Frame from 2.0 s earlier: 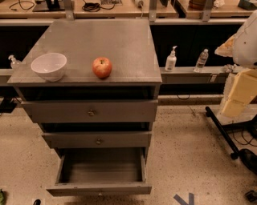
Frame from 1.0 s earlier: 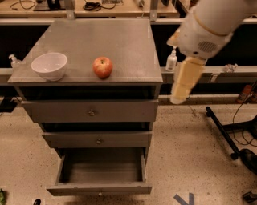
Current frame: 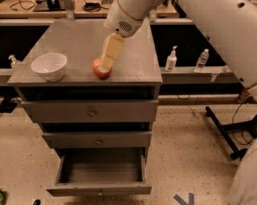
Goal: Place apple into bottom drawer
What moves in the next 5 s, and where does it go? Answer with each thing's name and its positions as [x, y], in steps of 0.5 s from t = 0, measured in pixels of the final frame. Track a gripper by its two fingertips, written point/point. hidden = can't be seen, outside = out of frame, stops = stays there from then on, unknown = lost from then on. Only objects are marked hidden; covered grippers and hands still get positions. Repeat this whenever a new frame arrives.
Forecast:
robot gripper with yellow fingers: [103, 70]/[105, 25] [99, 74]/[104, 31] [96, 78]/[106, 39] [94, 81]/[109, 47] [90, 79]/[108, 49] [89, 83]/[107, 52] [90, 85]/[108, 54] [91, 81]/[104, 57] [92, 77]/[100, 60] [94, 80]/[102, 59] [96, 82]/[104, 58]

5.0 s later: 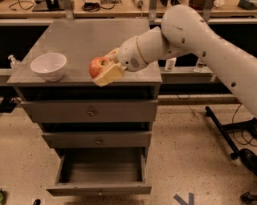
red apple: [101, 68] [100, 93] [101, 121] [103, 127] [102, 137] [101, 146] [101, 148] [102, 154] [102, 160] [105, 166] [106, 169]
robot gripper with yellow fingers: [96, 82]/[104, 58] [95, 105]/[101, 84] [95, 132]/[101, 112] [97, 137]/[103, 118] [97, 147]/[102, 128] [97, 156]/[100, 137] [97, 158]/[100, 139] [98, 165]/[100, 146] [100, 171]/[100, 152] [103, 176]/[102, 158] [103, 179]/[103, 160]

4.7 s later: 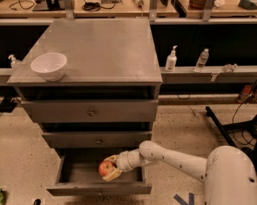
red apple: [106, 169] [105, 169] [109, 170] [115, 171] [115, 170] [115, 166] [116, 157] [115, 160] [114, 163] [113, 164] [112, 165]
robot gripper with yellow fingers: [104, 179]/[104, 160] [103, 179]/[103, 160] [106, 179]/[107, 161] [111, 180]/[114, 163] [111, 178]/[116, 163] [110, 174]/[115, 159] [111, 165]/[117, 151] [111, 168]/[116, 153] [111, 171]/[114, 156] [110, 172]/[113, 156] [109, 173]/[112, 157]

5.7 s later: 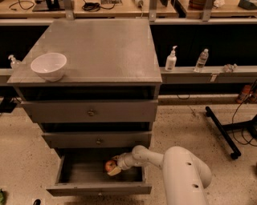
red apple: [111, 166] [114, 169] [117, 172] [117, 173] [109, 172] [115, 173] stops
robot gripper with yellow fingers: [109, 174]/[111, 159] [109, 177]/[112, 156] [109, 179]/[114, 154] [109, 180]/[115, 152] [110, 180]/[116, 151] [110, 174]/[115, 151] [115, 177]/[122, 148] [118, 177]/[125, 148] [120, 177]/[127, 148] [126, 177]/[132, 148] [131, 176]/[136, 148]

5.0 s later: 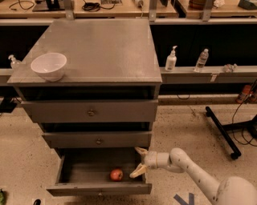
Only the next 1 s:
robot gripper with yellow fingers: [131, 176]/[136, 148] [134, 176]/[137, 151] [136, 173]/[135, 159]

